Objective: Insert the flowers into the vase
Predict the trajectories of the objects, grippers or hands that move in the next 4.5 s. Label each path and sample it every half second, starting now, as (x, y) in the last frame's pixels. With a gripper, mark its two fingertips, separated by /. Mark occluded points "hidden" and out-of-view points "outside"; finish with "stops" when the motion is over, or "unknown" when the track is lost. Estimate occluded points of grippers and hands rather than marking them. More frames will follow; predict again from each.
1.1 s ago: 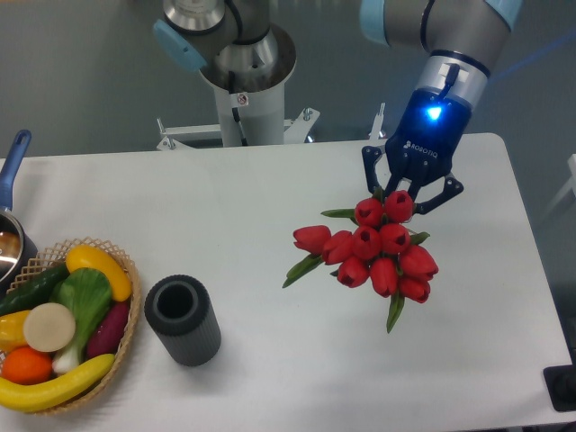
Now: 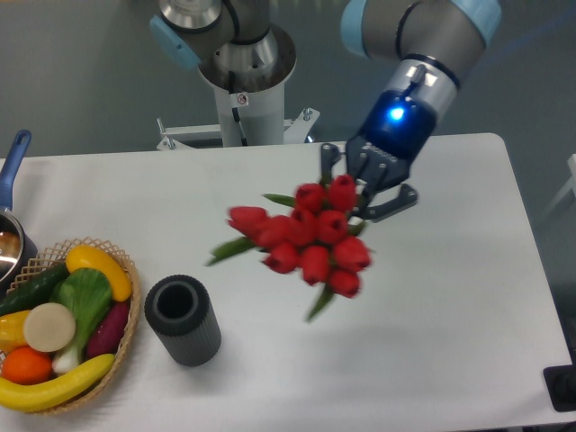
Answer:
red tulip bouquet: (304, 240) (190, 213) (101, 208) (90, 230) (106, 256) (129, 290) (132, 295) stops
gripper: (326, 239)/(325, 238) (203, 231)/(202, 230) (135, 231)/(134, 230) (125, 250)/(125, 249) (139, 268)/(138, 265) (156, 295)/(155, 293) (162, 301)/(158, 294) (180, 322)/(158, 277) (204, 322)/(175, 269) (304, 303)/(261, 260)

